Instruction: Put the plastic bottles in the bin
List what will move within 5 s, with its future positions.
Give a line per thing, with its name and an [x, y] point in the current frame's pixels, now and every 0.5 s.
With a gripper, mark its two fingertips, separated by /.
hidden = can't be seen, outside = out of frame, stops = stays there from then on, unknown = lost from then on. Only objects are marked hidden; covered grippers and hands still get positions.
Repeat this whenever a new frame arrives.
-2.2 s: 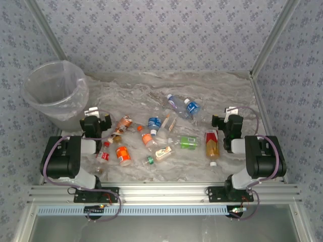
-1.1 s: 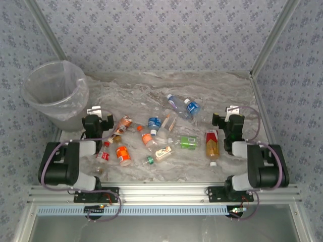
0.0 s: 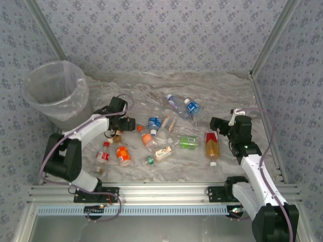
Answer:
brown-label coffee bottle: [120, 129] [120, 128] [120, 123] [109, 85] hidden hidden hidden hidden hidden hidden hidden
orange-label bottle with gold cap: [122, 152] [122, 152] [127, 154] [128, 154] [125, 155] [121, 154] [118, 154] [117, 154] [119, 154] stops
robot's left gripper: [114, 125]/[131, 125] [119, 123]/[132, 125] [121, 116]/[131, 117] [99, 70]/[113, 69] [43, 58]/[56, 51] [43, 86]/[52, 76] [50, 95]/[61, 83] [54, 85]/[69, 70] [75, 97]/[93, 88] [99, 143]/[114, 132] [94, 161]/[111, 150]
robot's right gripper: [214, 119]/[232, 123] [212, 115]/[229, 119] [209, 107]/[226, 111] [209, 98]/[226, 103] [206, 98]/[223, 103] [202, 97]/[219, 101] [199, 100]/[216, 103] [200, 100]/[217, 102] [198, 104]/[215, 106] [195, 107]/[212, 109] [192, 107]/[209, 109]

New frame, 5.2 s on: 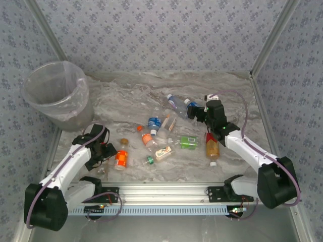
clear bottle with red label and red cap: [103, 158] [104, 153] [105, 148] [104, 130] [100, 98] [96, 67] [67, 66] hidden hidden hidden hidden
orange-label bottle with gold cap: [122, 155] [125, 154] [128, 153] stops
robot's left gripper: [94, 165]/[111, 154] [100, 164]/[114, 155] [103, 159]/[113, 154] [106, 134]/[116, 130] [113, 102]/[122, 99] [98, 66]/[110, 64] [57, 60]/[71, 55] [45, 81]/[55, 74] [60, 97]/[68, 89] [60, 98]/[70, 86] [57, 90]/[69, 75]
robot's right gripper: [191, 108]/[209, 109] [189, 107]/[207, 108] [190, 105]/[207, 107] [191, 104]/[209, 106] [179, 105]/[195, 102] [168, 104]/[184, 97] [170, 103]/[186, 95] [172, 104]/[188, 95] [179, 105]/[196, 99] [197, 117]/[216, 119] [205, 140]/[224, 145]

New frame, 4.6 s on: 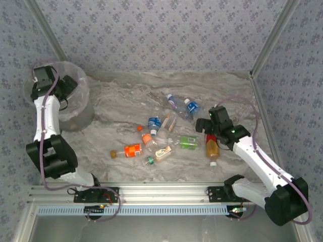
red and gold bottle with white cap: [212, 147] [212, 147] [212, 147] [207, 138] [201, 130] [196, 121] [176, 114] [169, 110] [162, 106] [145, 99] [127, 90]
robot's left gripper: [59, 98]/[71, 84] [60, 89]/[71, 73] [74, 82]/[83, 70] [93, 83]/[105, 74] [109, 82]/[124, 79] [132, 89]/[146, 87] [162, 97]/[173, 98] [164, 95]/[172, 96] [162, 94]/[169, 94] [144, 89]/[152, 87] [116, 80]/[125, 77]
robot's right gripper: [200, 124]/[219, 127] [206, 146]/[225, 152] [204, 154]/[221, 158] [203, 151]/[218, 155] [207, 146]/[219, 149] [186, 125]/[196, 124] [165, 119]/[174, 116] [158, 115]/[167, 111] [155, 116]/[167, 109] [159, 118]/[175, 110] [174, 110]/[193, 108]

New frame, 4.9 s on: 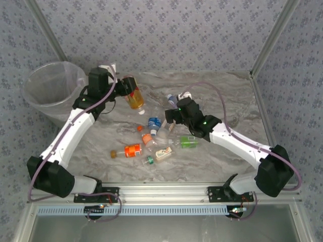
red and gold bottle with white cap: [133, 94] [102, 74] [66, 68] hidden hidden hidden hidden hidden hidden hidden hidden
clear bottle with green label: [185, 142] [185, 142] [185, 142] [185, 142] [185, 142] [185, 142] [185, 142] [185, 142] [185, 141] [185, 136] [185, 132]
robot's left gripper: [125, 83]/[134, 81] [93, 64]/[104, 62] [56, 53]/[69, 49] [36, 71]/[47, 64] [58, 89]/[67, 81] [60, 91]/[71, 80] [65, 88]/[79, 74] [68, 89]/[82, 77] [67, 93]/[81, 82] stops
robot's right gripper: [170, 112]/[188, 108] [175, 109]/[195, 108] [177, 109]/[196, 108] [177, 109]/[197, 109] [177, 109]/[197, 109] [182, 113]/[201, 114] [187, 129]/[203, 127] [189, 142]/[198, 129] [193, 149]/[196, 134] [195, 150]/[196, 139] [195, 148]/[196, 138]

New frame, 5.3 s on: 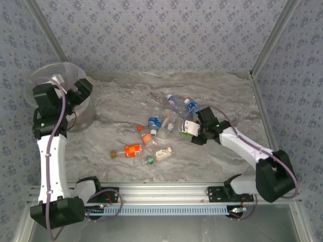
clear bottle with green label: [185, 130] [176, 119] [166, 109] [159, 105] [156, 105] [152, 104] [141, 99] [116, 82] [71, 74] [66, 84] [64, 91]
robot's left gripper: [76, 95]/[88, 83] [111, 92]/[124, 85] [139, 93]/[152, 91] [145, 90]/[153, 90] [149, 90]/[153, 89] [146, 89]/[150, 88] [132, 84]/[136, 83] [104, 68]/[110, 67] [54, 55]/[62, 53] [38, 73]/[44, 69] [58, 88]/[63, 84]
robot's right gripper: [193, 139]/[196, 129] [180, 126]/[187, 117] [164, 119]/[171, 110] [159, 114]/[166, 107] [155, 117]/[162, 109] [152, 119]/[165, 105] [176, 103]/[194, 95] [198, 100]/[217, 100] [200, 100]/[219, 102] [197, 101]/[215, 102] [196, 102]/[214, 103]

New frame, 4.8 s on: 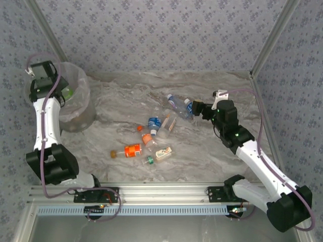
blue-label bottle with white cap: [195, 110] [195, 110] [195, 110] [195, 110] [195, 110] [195, 110] [196, 110] [198, 105] [191, 99] [170, 100] [158, 101]
robot's left gripper: [52, 85]/[57, 81] [60, 92]/[72, 82] [61, 88]/[75, 75] [81, 91]/[96, 82] [85, 94]/[101, 86] [82, 96]/[100, 89] [80, 97]/[99, 89] [83, 96]/[100, 89] [109, 95]/[122, 88] [139, 91]/[149, 87] [147, 87]/[155, 85]
robot's right gripper: [196, 101]/[215, 103] [195, 103]/[214, 104] [194, 103]/[213, 105] [194, 103]/[213, 104] [195, 111]/[211, 108] [197, 117]/[208, 112] [197, 120]/[206, 116] [201, 113]/[211, 109] [186, 107]/[196, 105] [163, 112]/[171, 108] [153, 113]/[160, 107]

